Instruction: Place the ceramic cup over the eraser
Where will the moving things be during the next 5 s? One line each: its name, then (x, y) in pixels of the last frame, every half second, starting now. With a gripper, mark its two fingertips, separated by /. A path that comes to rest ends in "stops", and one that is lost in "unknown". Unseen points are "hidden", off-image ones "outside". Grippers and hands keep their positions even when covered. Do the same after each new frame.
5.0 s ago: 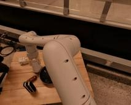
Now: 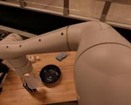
white ceramic cup: (33, 81) (32, 81) (32, 81) (31, 81) (30, 82) (30, 82) (29, 82) (28, 83) (28, 83) (27, 83) (27, 83)
robot's right gripper: (29, 81)/(33, 79) (28, 83)/(33, 81) (26, 81)/(30, 79) (21, 80)/(25, 78) (22, 83)/(27, 81) (24, 86)/(28, 84) (26, 87)/(30, 84) (25, 80)/(29, 78) (23, 82)/(27, 79) (22, 84)/(26, 81) (23, 85)/(27, 82)

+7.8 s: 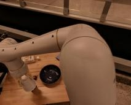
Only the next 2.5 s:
white ceramic cup: (28, 83) (28, 83) (27, 84) (28, 83) (31, 82) (32, 85)
robot's right gripper: (25, 84)/(29, 81) (26, 86)/(30, 83) (23, 84)/(27, 82) (24, 85)/(28, 82) (22, 86)/(35, 77) (24, 86)/(38, 77)

